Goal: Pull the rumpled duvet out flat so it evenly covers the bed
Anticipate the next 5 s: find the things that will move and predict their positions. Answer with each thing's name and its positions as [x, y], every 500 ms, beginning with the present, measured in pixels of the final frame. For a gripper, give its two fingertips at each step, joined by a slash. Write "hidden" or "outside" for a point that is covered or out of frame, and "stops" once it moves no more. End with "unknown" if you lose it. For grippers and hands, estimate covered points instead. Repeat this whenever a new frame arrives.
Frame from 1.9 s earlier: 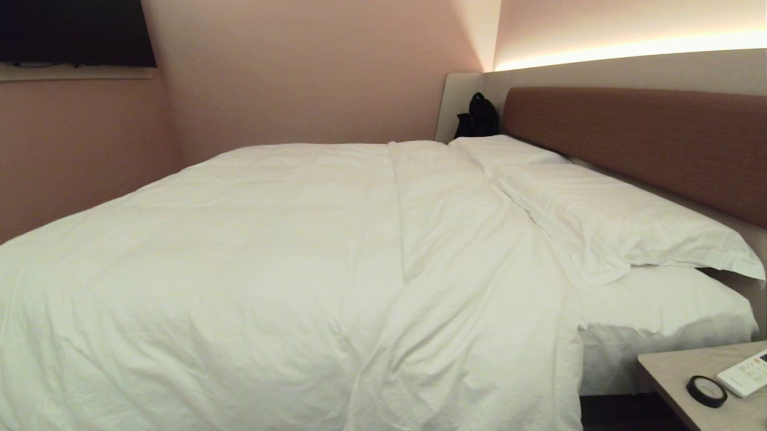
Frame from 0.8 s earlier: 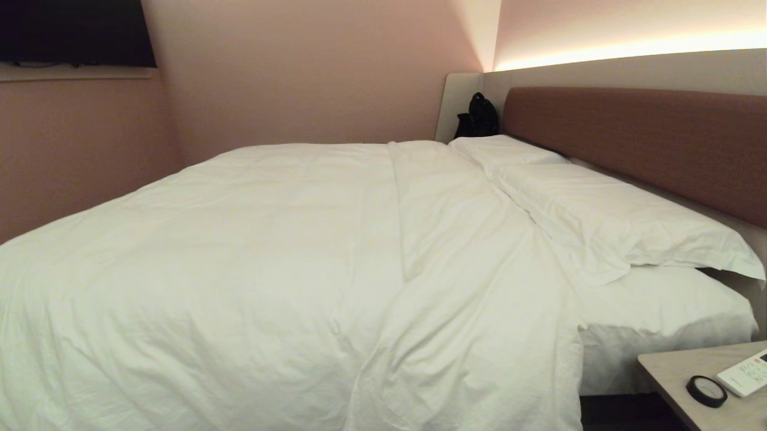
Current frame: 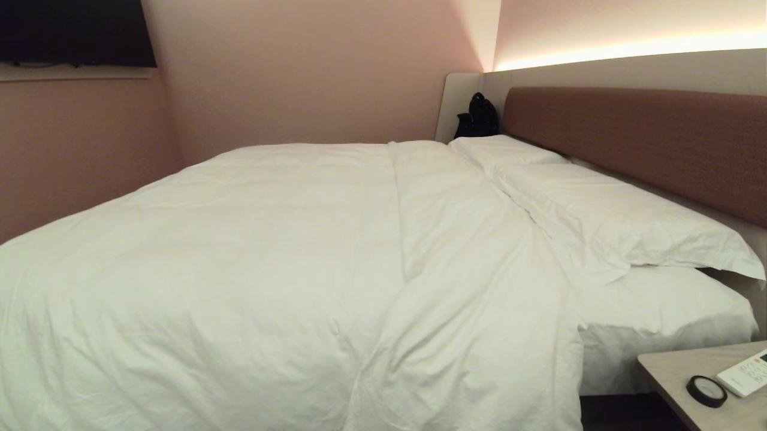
robot's right gripper: outside outside outside outside outside outside [681, 317]/[682, 317] [626, 308]/[627, 308] [595, 310]/[595, 310] [577, 328]/[578, 328] [560, 334]/[590, 339]

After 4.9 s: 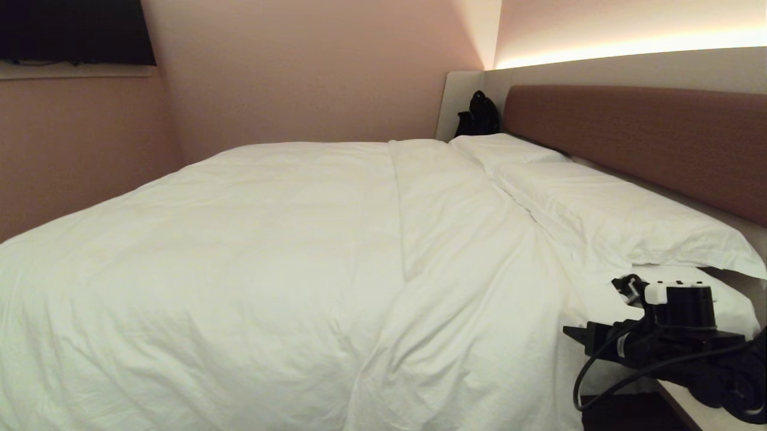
white duvet: [306, 293] [306, 293] [306, 293] [304, 293] [303, 293] [305, 293] [308, 293] [315, 294] [319, 296] stops
robot's right gripper: [561, 331]/[588, 336] [548, 353]/[588, 352] [531, 358]/[574, 352] [517, 356]/[558, 348] [521, 358]/[547, 354] [534, 356]/[534, 356] [547, 356]/[548, 356] [591, 354]/[592, 354] [620, 377]/[621, 377] [633, 393]/[633, 393] [634, 397]/[635, 397]

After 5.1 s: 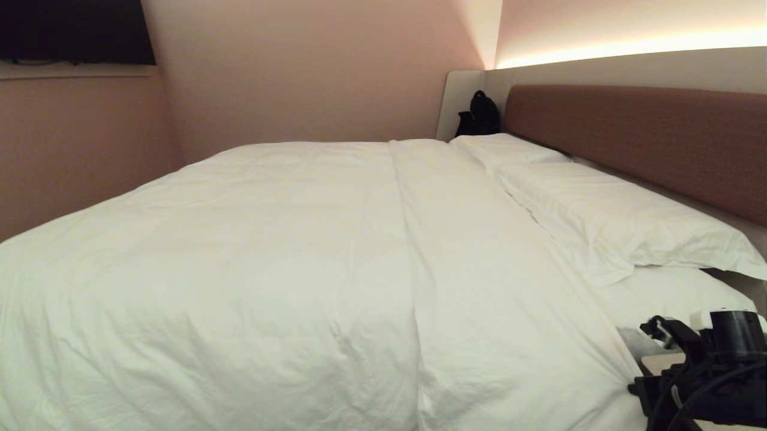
robot's right gripper: [634, 398]/[634, 398] [622, 413]/[653, 410] outside/[675, 426] [648, 405]/[711, 397] [703, 308]/outside outside outside outside stops

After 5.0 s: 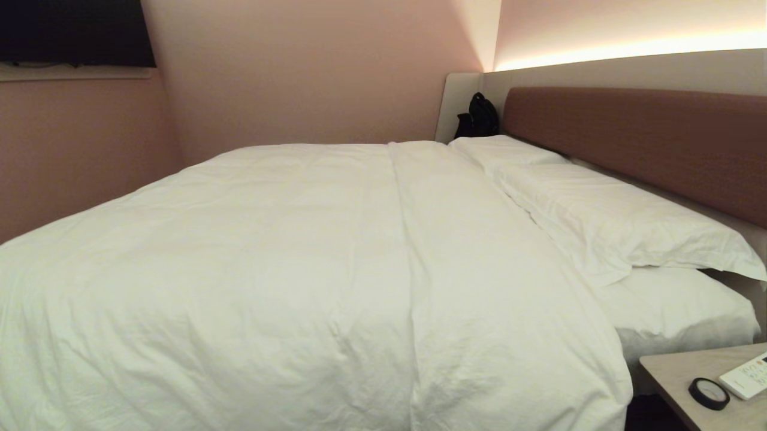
white duvet: [320, 296] [320, 296] [320, 296] [320, 296] [317, 296] [329, 297] [351, 298] [375, 298] [400, 297] [423, 296] [445, 295]

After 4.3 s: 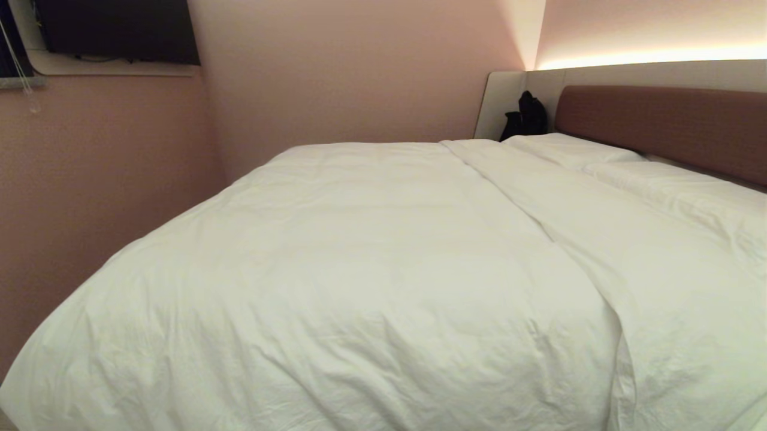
white duvet: [416, 297] [438, 295] [460, 293] [480, 292] [498, 291] [515, 290] [528, 289] [533, 289] stops

